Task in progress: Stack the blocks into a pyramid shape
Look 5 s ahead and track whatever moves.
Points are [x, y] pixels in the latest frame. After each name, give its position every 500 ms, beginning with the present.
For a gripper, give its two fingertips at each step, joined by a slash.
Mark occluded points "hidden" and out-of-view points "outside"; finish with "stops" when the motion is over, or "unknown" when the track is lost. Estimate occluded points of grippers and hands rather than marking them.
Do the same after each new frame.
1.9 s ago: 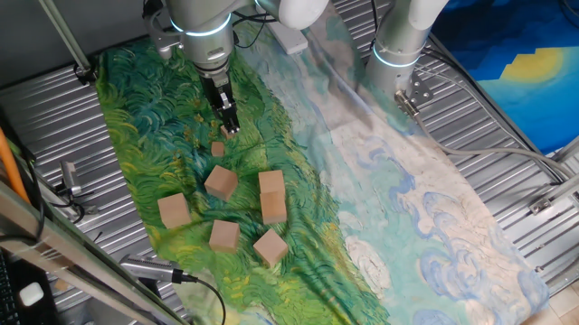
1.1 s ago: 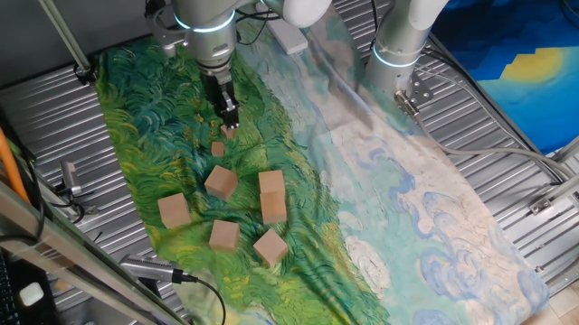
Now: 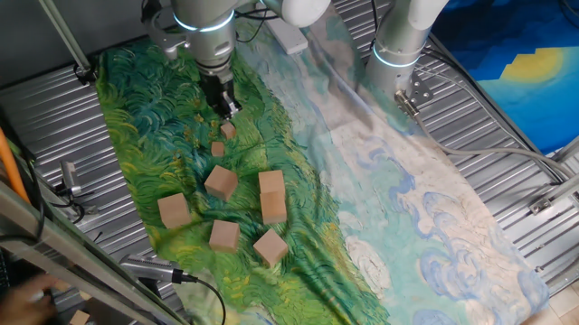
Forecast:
gripper: [224, 120]/[224, 120] [225, 125]/[225, 125] [218, 127]/[218, 127] [198, 138]/[198, 138] [183, 152]/[183, 152] [182, 166]/[182, 166] [200, 177]/[200, 177] [213, 177]/[213, 177] [218, 175]/[217, 174] [225, 179]/[212, 172] [234, 184]/[207, 168]

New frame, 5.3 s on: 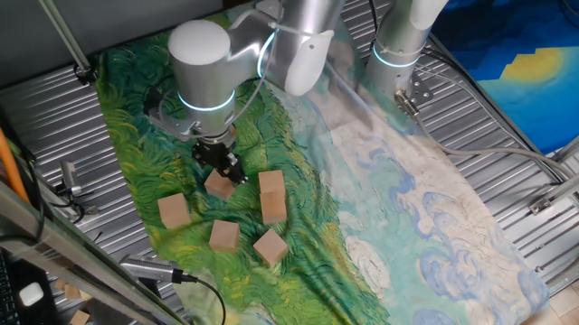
large wooden cube: [221, 182] [221, 182] [221, 182] [221, 182] [220, 182] [221, 179] [226, 172] [233, 163] [236, 159] stops
gripper: [236, 184]/[204, 166] [233, 184]/[208, 169] [234, 184]/[209, 170] [235, 186]/[210, 172] [232, 186]/[213, 173] [232, 182]/[213, 172] [240, 167]/[219, 160] [245, 157]/[223, 155] [246, 152]/[224, 154] stops

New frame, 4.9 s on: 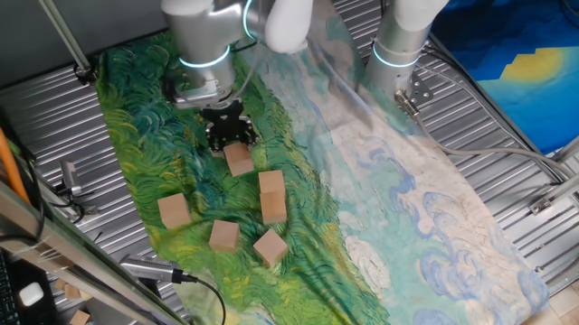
large wooden cube: [239, 158] [238, 157] [233, 155] [226, 152] [226, 149] [226, 148] [224, 144] [224, 144] [223, 146] stops
gripper: [248, 152]/[227, 157] [249, 151]/[227, 155] [240, 149]/[218, 154] [235, 144]/[213, 149] [235, 146]/[214, 150] [234, 140]/[213, 145] [234, 135]/[213, 140] [232, 132]/[212, 138] [231, 132]/[210, 138] [230, 139]/[210, 144] [229, 140]/[209, 145]

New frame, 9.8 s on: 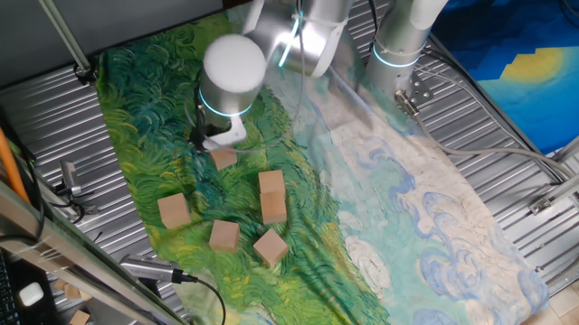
gripper: [230, 133]/[201, 143] [231, 143]/[206, 147] [235, 150]/[211, 152] [238, 153]/[217, 154] [238, 156]/[222, 156] [238, 154]/[223, 157] [238, 154]/[223, 157] [243, 157]/[228, 160] [276, 162]/[253, 164] [284, 170]/[262, 172] [283, 174]/[260, 175]

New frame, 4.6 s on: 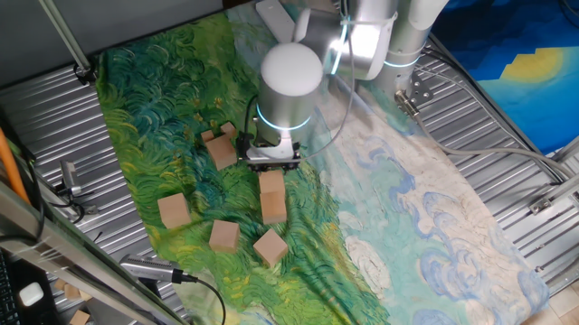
large wooden cube: [271, 184] [271, 184] [270, 184] [270, 184] [270, 184] [270, 184] [270, 184] [270, 184] [268, 183] [259, 176] [246, 171]
gripper: [284, 171]/[262, 173] [282, 175]/[260, 176] [280, 177]/[258, 178] [280, 178]/[256, 180] [283, 176]/[247, 180] [284, 178]/[247, 183] [286, 181]/[251, 184] [283, 184]/[255, 185] [279, 183]/[255, 184] [269, 172]/[246, 175] [254, 167]/[231, 172]

